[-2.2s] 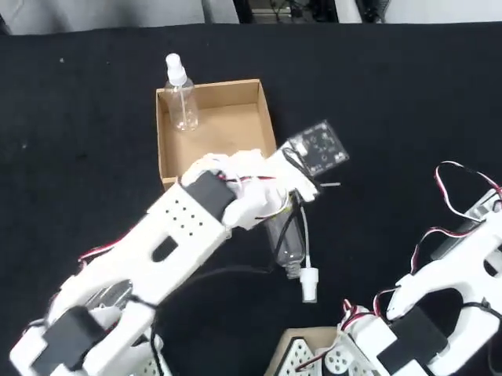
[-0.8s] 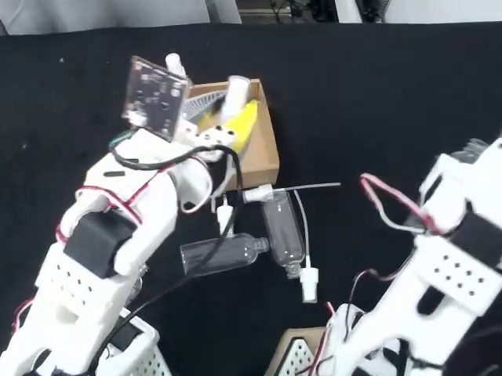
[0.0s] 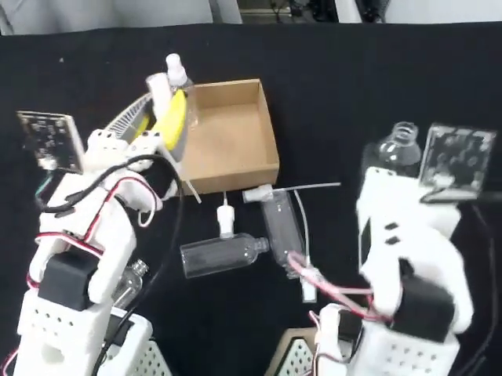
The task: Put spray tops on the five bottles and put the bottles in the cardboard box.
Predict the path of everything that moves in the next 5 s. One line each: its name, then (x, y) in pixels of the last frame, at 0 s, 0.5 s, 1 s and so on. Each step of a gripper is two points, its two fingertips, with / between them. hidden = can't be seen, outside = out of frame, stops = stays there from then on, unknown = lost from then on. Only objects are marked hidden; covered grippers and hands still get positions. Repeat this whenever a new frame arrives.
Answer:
white spray top with tube: (164, 106) (163, 117) (152, 129) (139, 132) (117, 132) (112, 136) (112, 136) (142, 143) (157, 142) (165, 143) (168, 144)
clear plastic bottle: (395, 159) (349, 163) (324, 167) (316, 175) (283, 192) (260, 204) (239, 217) (236, 218) (233, 221) stops
clear plastic bottle: (223, 255) (223, 255) (223, 255) (223, 255) (223, 255) (223, 255) (213, 260) (213, 258) (211, 259) stops
left gripper: (157, 92)/(182, 89) (155, 105)/(178, 102) (143, 117)/(167, 114) (127, 122)/(151, 114) (102, 125)/(126, 112) (96, 130)/(122, 117) (96, 130)/(122, 117) (128, 135)/(157, 127) (143, 132)/(172, 126) (151, 132)/(180, 125) (154, 133)/(185, 127)
right gripper: (368, 146)/(418, 150) (324, 151)/(374, 149) (299, 155)/(346, 148) (292, 163)/(336, 153) (259, 184)/(299, 168) (236, 201)/(273, 182) (218, 219)/(248, 194) (217, 222)/(246, 195) (213, 227)/(241, 199) stops

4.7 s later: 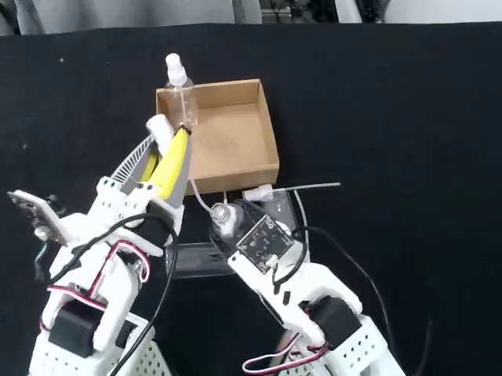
white spray top with tube: (169, 145) (168, 144) (162, 138) (169, 143) (189, 150) (200, 162) (209, 170) (217, 182) (222, 195) (222, 196) (226, 188)
clear plastic bottle: (231, 222) (231, 222) (231, 222) (231, 222) (234, 220) (234, 220) (236, 219) (238, 218) (238, 218) (238, 218) (241, 213)
left gripper: (155, 134)/(185, 127) (154, 132)/(184, 127) (147, 126)/(177, 121) (155, 130)/(186, 126) (177, 137)/(207, 136) (190, 149)/(218, 149) (199, 157)/(226, 157) (207, 162)/(235, 165) (208, 163)/(236, 167) (191, 153)/(220, 155) (168, 143)/(197, 143)
right gripper: (211, 230)/(238, 201) (211, 230)/(238, 201) (211, 230)/(238, 201) (211, 230)/(238, 201) (214, 225)/(242, 197) (214, 225)/(242, 197) (214, 224)/(241, 195) (213, 223)/(241, 193) (213, 223)/(240, 193) (211, 221)/(239, 192) (213, 209)/(243, 183)

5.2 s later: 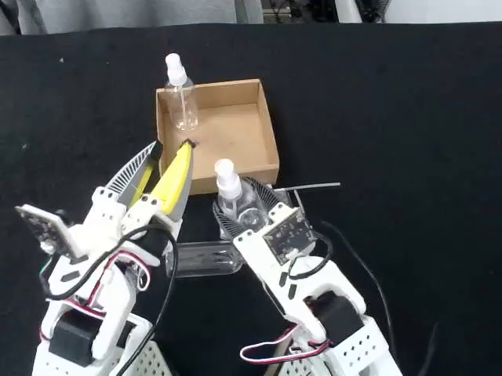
white spray top with tube: (229, 183) (230, 183) (231, 184) (232, 185) (239, 195) (244, 204) (247, 207) (247, 208) (248, 209) (252, 206) (259, 200)
clear plastic bottle: (243, 209) (242, 209) (242, 210) (241, 210) (237, 208) (234, 206) (237, 208) (239, 210) (240, 212) (242, 207) (244, 198)
left gripper: (158, 142)/(189, 141) (170, 154)/(200, 156) (182, 166)/(211, 171) (195, 178)/(222, 186) (200, 180)/(227, 190) (205, 183)/(231, 194) (177, 173)/(205, 179) (136, 174)/(164, 173) (117, 185)/(144, 182) (111, 190)/(138, 186) (111, 190)/(138, 186)
right gripper: (214, 203)/(246, 178) (215, 205)/(246, 178) (216, 207)/(246, 179) (217, 208)/(246, 179) (216, 210)/(244, 182) (215, 210)/(241, 184) (216, 207)/(244, 186) (216, 209)/(245, 188) (217, 212)/(245, 190) (219, 207)/(248, 184) (221, 198)/(254, 173)

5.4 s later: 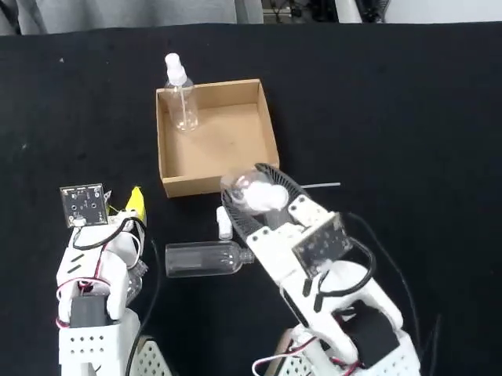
white spray top with tube: (264, 196) (234, 146) (206, 119) (184, 100) (176, 99) (173, 103) (172, 103) (172, 103) (172, 103) hidden hidden
clear plastic bottle: (246, 190) (226, 151) (205, 134) (189, 125) hidden hidden hidden hidden hidden hidden hidden
right gripper: (223, 190)/(258, 164) (199, 152)/(233, 126) (178, 130)/(212, 108) (162, 115)/(196, 99) (158, 116)/(191, 103) (156, 121)/(190, 107) (155, 121)/(189, 107) (155, 120)/(189, 107) (158, 121)/(196, 105) (165, 123)/(207, 102) (169, 124)/(211, 104)

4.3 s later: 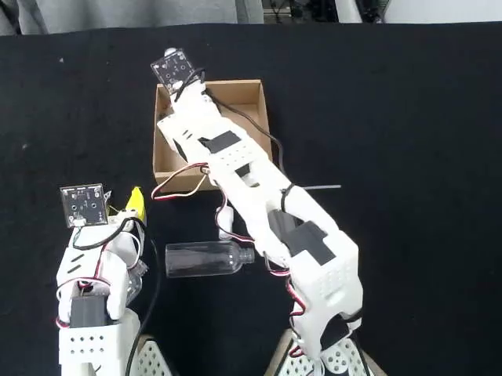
clear bottle with spray top: (180, 89) (187, 89) (193, 90) (195, 90) hidden hidden (196, 89) stops
right gripper: (163, 123)/(206, 102) (167, 124)/(209, 103) (171, 125)/(213, 105) (179, 126)/(219, 106) (184, 128)/(224, 109) (188, 131)/(227, 111) (193, 135)/(231, 113) (203, 134)/(238, 112) (206, 135)/(240, 115) (207, 137)/(241, 118) (208, 139)/(242, 121)

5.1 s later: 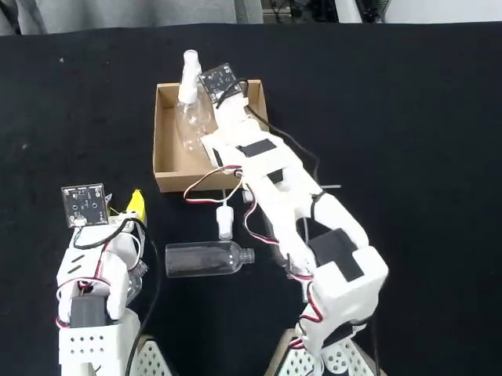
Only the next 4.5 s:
clear plastic bottle: (284, 233) (284, 233) (284, 233) (284, 233) (284, 233) (284, 233) (284, 233) (285, 235) (287, 239) (288, 242)
right gripper: (208, 139)/(242, 121) (212, 135)/(248, 119) (228, 157)/(264, 141) (236, 175)/(272, 160) (245, 194)/(279, 178) (253, 208)/(287, 192) (264, 212)/(298, 201) (264, 221)/(298, 210) (266, 227)/(298, 217) (267, 232)/(298, 222)

